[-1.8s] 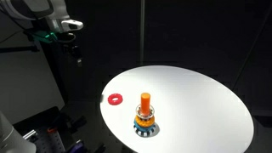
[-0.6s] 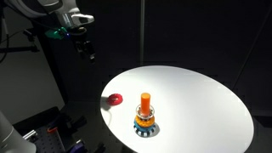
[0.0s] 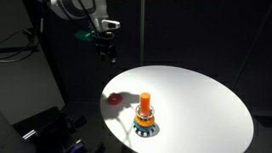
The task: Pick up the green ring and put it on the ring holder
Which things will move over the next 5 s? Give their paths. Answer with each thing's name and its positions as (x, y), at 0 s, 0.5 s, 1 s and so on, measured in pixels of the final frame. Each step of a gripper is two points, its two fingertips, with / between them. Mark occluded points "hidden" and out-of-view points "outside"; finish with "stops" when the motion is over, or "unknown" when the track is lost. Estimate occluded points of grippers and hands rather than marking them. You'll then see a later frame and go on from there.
gripper: (113, 67)/(105, 63) (122, 73)/(113, 69) (124, 76)/(116, 71) (124, 76)/(115, 71) (124, 82)/(117, 76) (131, 90)/(124, 84) (138, 95)/(130, 88) (141, 100)/(133, 93) (144, 105)/(135, 98) (145, 109)/(136, 102) (146, 109)/(137, 101)

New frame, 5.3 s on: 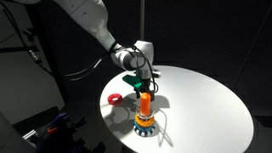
green ring: hidden hidden hidden hidden hidden hidden hidden hidden (149, 96) (152, 86) (152, 79)
gripper: (148, 106)/(139, 99) (152, 101)/(142, 95) (150, 105)/(141, 99) (149, 109)/(140, 101) (146, 109)/(137, 101) (144, 109)/(137, 102) (141, 106)/(139, 104) (143, 103)/(141, 102) (147, 95)/(145, 93) (150, 86)/(148, 84) (150, 79)/(147, 78)

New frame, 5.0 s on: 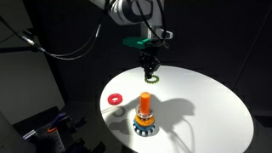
green ring: (152, 79) (147, 89) (144, 97) (146, 95) (147, 94) (146, 94) (146, 94) (147, 94) (146, 96) (145, 109) (146, 109)
gripper: (150, 79)/(147, 78) (145, 87)/(143, 86) (142, 96)/(140, 94) (143, 93)/(142, 92) (144, 93)/(142, 92) (144, 91)/(142, 90) (143, 92)/(141, 90) (144, 93)/(142, 91) (144, 92)/(142, 90) (147, 95)/(140, 87) (145, 95)/(135, 84)

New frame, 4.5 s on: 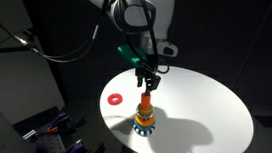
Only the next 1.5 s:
gripper: (147, 95)/(140, 87) (146, 96)/(136, 84) (140, 88)/(130, 78) (137, 82)/(126, 75)

